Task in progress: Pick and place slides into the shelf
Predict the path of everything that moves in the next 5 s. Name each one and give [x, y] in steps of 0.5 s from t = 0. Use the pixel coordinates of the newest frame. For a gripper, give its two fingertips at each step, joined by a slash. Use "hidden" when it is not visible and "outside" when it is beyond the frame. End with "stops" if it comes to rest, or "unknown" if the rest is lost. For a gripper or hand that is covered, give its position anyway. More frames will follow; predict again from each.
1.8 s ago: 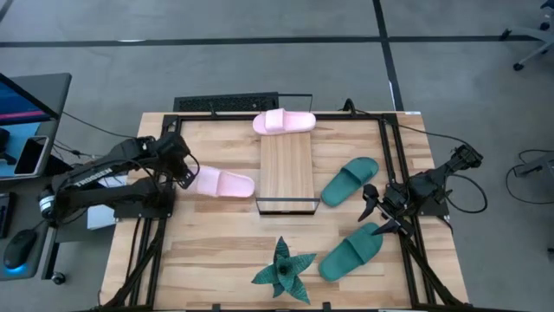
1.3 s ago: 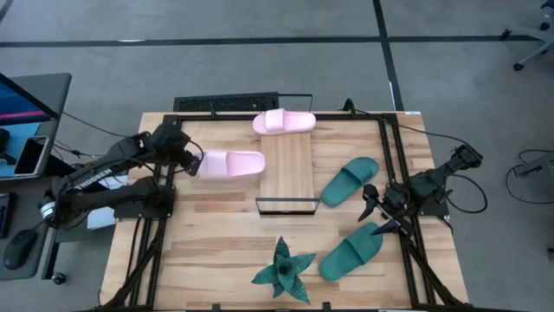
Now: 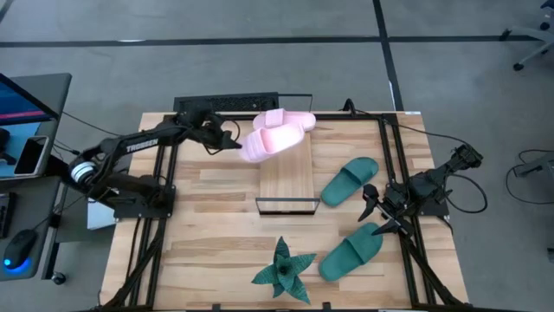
pink slide sandal: [272, 142] [280, 139] [281, 145] stops
robot's left gripper: [241, 146]/[241, 146] [249, 139]/[249, 139] [250, 144]/[250, 144] [249, 143]/[249, 143] [251, 132]/[251, 132] [250, 140]/[250, 140] [252, 138]/[252, 138] stops

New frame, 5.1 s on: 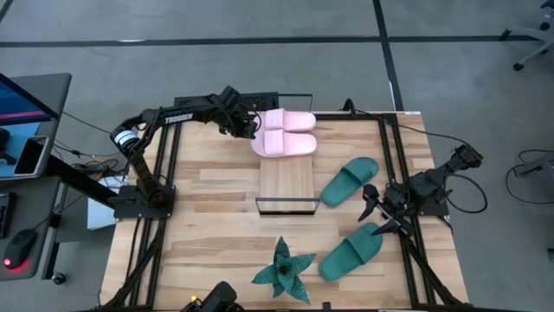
robot's left gripper: [253, 137]/[254, 138] [250, 136]/[256, 137] [248, 125]/[255, 126] [246, 85]/[253, 91] [242, 97]/[245, 105] [234, 136]/[234, 136] [238, 168]/[238, 168] [244, 177]/[244, 177] [264, 165]/[264, 165] [277, 163]/[277, 163] [276, 166]/[276, 166]

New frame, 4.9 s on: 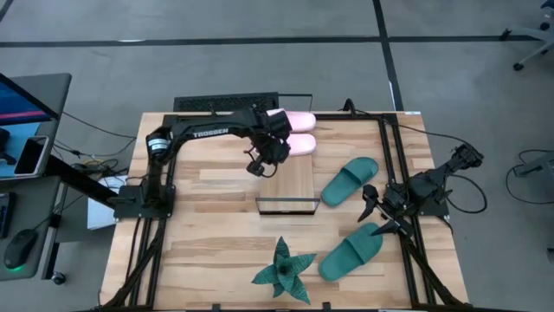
robot's left gripper: [276, 165]/[276, 165] [279, 162]/[279, 162] [278, 162]/[278, 162] [276, 164]/[276, 164] [279, 160]/[279, 160] [279, 156]/[279, 156] [279, 151]/[279, 151] [279, 148]/[279, 148] [279, 150]/[279, 150] stops

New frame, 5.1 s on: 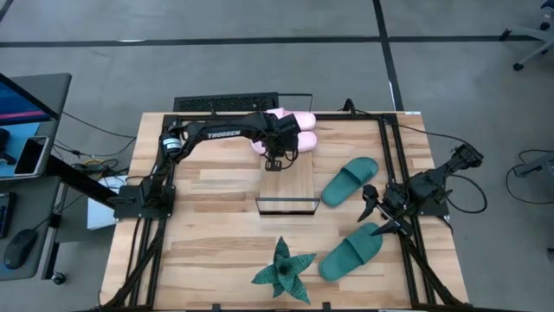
robot's left gripper: [281, 151]/[281, 151] [284, 148]/[284, 148] [284, 148]/[284, 148] [283, 147]/[283, 147] [284, 149]/[284, 149] [285, 150]/[285, 150] [298, 118]/[298, 118] [263, 103]/[263, 104] [257, 154]/[257, 154] [241, 158]/[241, 158] [229, 163]/[229, 163]

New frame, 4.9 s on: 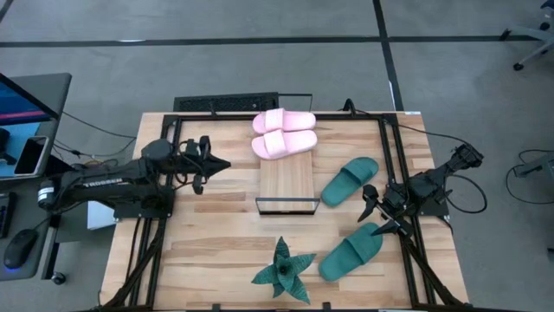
robot's left gripper: [231, 162]/[231, 162] [224, 169]/[224, 169] [220, 174]/[220, 174] stops
robot's right gripper: [371, 235]/[359, 222] [371, 234]/[359, 222] [371, 235]/[359, 222] [371, 234]/[359, 222] [369, 234]/[358, 220] [369, 233]/[358, 219] [375, 221]/[367, 203] [408, 203]/[395, 186] [402, 170]/[392, 155] [397, 120]/[407, 115] [394, 124]/[404, 117]

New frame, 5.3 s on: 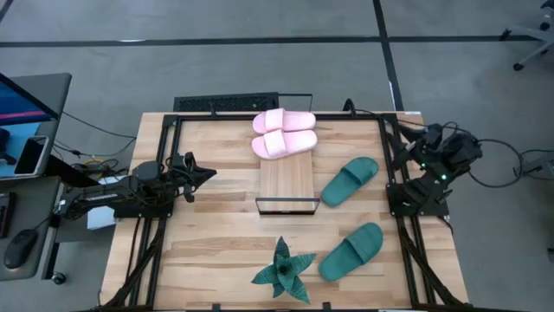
robot's right gripper: [386, 133]/[395, 126] [377, 138]/[388, 129] [379, 118]/[394, 113] [369, 113]/[382, 109] [365, 94]/[375, 92] [355, 100]/[362, 98] [325, 134]/[326, 132] [356, 135]/[358, 133] [364, 146]/[365, 144] [370, 158]/[372, 156] [370, 160]/[372, 159]

